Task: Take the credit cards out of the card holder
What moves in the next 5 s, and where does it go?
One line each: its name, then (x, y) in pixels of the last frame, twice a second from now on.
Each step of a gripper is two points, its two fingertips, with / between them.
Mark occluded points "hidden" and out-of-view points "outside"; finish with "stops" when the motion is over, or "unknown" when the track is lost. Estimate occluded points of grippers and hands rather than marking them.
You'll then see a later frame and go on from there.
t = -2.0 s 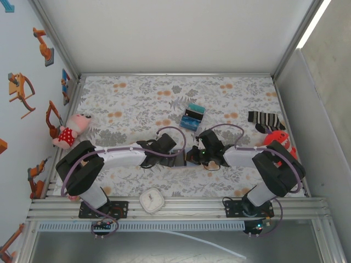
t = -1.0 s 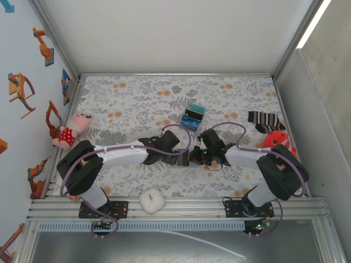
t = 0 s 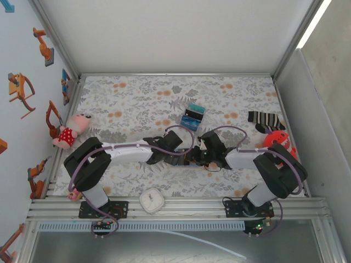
black credit card: (183, 157) (184, 156) (190, 154) (193, 143) (193, 131) (193, 125) (193, 120) (194, 115) stops
robot's left gripper: (159, 147)/(176, 154) (159, 147)/(176, 154) (158, 145)/(175, 152) (153, 140)/(171, 146) (141, 125)/(161, 126) (136, 125)/(156, 124) (136, 126)/(155, 124) stops
robot's right gripper: (184, 157)/(187, 159) (186, 156)/(186, 156) (194, 155)/(194, 155) (194, 143)/(194, 143) (194, 131)/(194, 131) (194, 118)/(194, 118) (195, 111)/(195, 111) (194, 111)/(194, 111) (195, 112)/(195, 111) (195, 114)/(196, 112) (191, 115)/(198, 110)

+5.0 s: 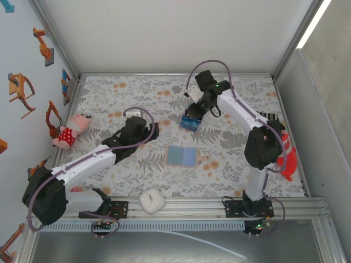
pink card holder with blue sleeves: (182, 156) (182, 156) (182, 156) (182, 156) (182, 156) (182, 156) (183, 157) (185, 156) (188, 155) stops
teal credit card: (175, 155) (175, 155) (175, 155) hidden hidden hidden hidden hidden (182, 155) stops
robot's left gripper: (135, 126)/(153, 123) (129, 129)/(147, 123) (121, 133)/(137, 123) (118, 136)/(134, 125) (117, 136)/(133, 126) (119, 137)/(134, 126) (120, 137)/(135, 126) (121, 134)/(137, 124) (121, 132)/(138, 123) (129, 127)/(148, 121) (135, 128)/(154, 124)
robot's right gripper: (191, 113)/(197, 109) (187, 133)/(195, 130) (172, 152)/(180, 150) (167, 158)/(175, 156) (166, 160)/(175, 157) (166, 160)/(174, 157) (170, 161)/(175, 159) (176, 161)/(182, 159) (181, 156)/(187, 155) (190, 155)/(196, 154) (195, 157)/(201, 156)

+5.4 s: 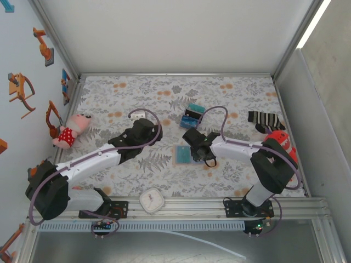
robot's left gripper: (138, 128)/(157, 124) (143, 127)/(162, 126) (157, 136)/(175, 140) (161, 144)/(179, 149) (161, 147)/(179, 153) (160, 148)/(178, 153) (160, 146)/(178, 151) (159, 149)/(177, 154) stops
robot's right gripper: (197, 155)/(202, 154) (200, 155)/(203, 155) (202, 149)/(204, 150) (192, 150)/(195, 150) (188, 150)/(191, 151) (187, 152)/(189, 153) (187, 152)/(189, 153) (186, 154)/(188, 154) (185, 155)/(187, 156) (185, 155)/(186, 156) (184, 155)/(184, 155)

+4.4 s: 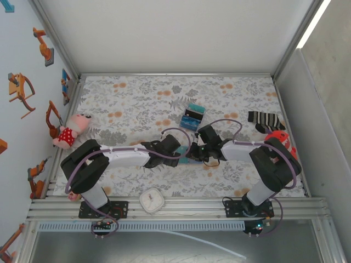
teal credit card: (183, 155) (183, 155) (183, 155) (186, 155) (186, 155) (188, 155) (188, 155) (187, 155) (186, 154) (190, 153) (198, 142)
robot's left gripper: (159, 149)/(176, 154) (158, 149)/(176, 154) (158, 149)/(175, 154) (158, 149)/(176, 154) (160, 146)/(177, 153) (164, 145)/(181, 152) (165, 144)/(182, 151) (164, 146)/(182, 152) (164, 147)/(182, 152) (164, 146)/(181, 152) (160, 147)/(177, 153)
robot's right gripper: (185, 155)/(186, 156) (184, 155)/(185, 156) (185, 155)/(185, 155) (191, 156)/(191, 156) (192, 156)/(192, 156) (192, 156)/(192, 156) (189, 155)/(193, 156) (188, 155)/(192, 157) (188, 155)/(188, 155) (192, 152)/(192, 152) (198, 151)/(198, 151)

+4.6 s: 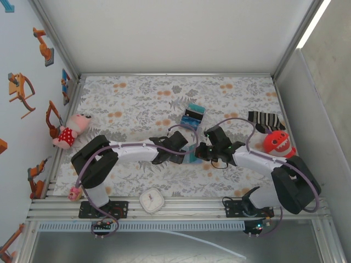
teal credit card: (192, 153) (200, 138) (209, 123) (205, 116) (201, 109) (198, 105) (197, 105) (196, 107) stops
robot's left gripper: (163, 146)/(181, 152) (159, 146)/(176, 153) (153, 141)/(172, 147) (155, 145)/(173, 151) (153, 146)/(170, 152) (151, 144)/(168, 150) (150, 139)/(169, 145) (146, 133)/(166, 137) (142, 132)/(162, 135) (139, 131)/(159, 132) (122, 132)/(142, 127)
robot's right gripper: (195, 153)/(195, 153) (200, 150)/(200, 150) (210, 126)/(210, 126) (208, 107)/(208, 107) (202, 104)/(202, 104) (201, 103)/(201, 103) (199, 102)/(199, 102) (199, 106)/(199, 106) (198, 107)/(200, 106) (198, 107)/(201, 105) (192, 116)/(198, 114)

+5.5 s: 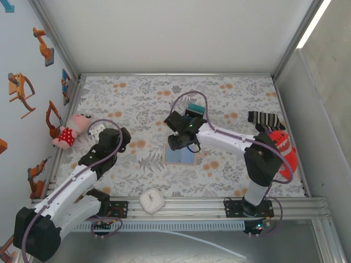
robot's left gripper: (106, 140)/(121, 129) (106, 141)/(121, 129) (106, 141)/(121, 130) (107, 142)/(121, 130) (107, 142)/(122, 131) (108, 136)/(124, 125) (109, 134)/(125, 124) (112, 132)/(129, 124) (117, 134)/(135, 126) stops
robot's right gripper: (172, 144)/(180, 141) (165, 157)/(174, 153) (163, 158)/(172, 154) (164, 158)/(172, 155) (166, 158)/(170, 156) (169, 160)/(174, 158) (174, 157)/(180, 154) (183, 150)/(189, 148) (191, 154)/(196, 153) (180, 153)/(183, 152) (167, 158)/(174, 156)

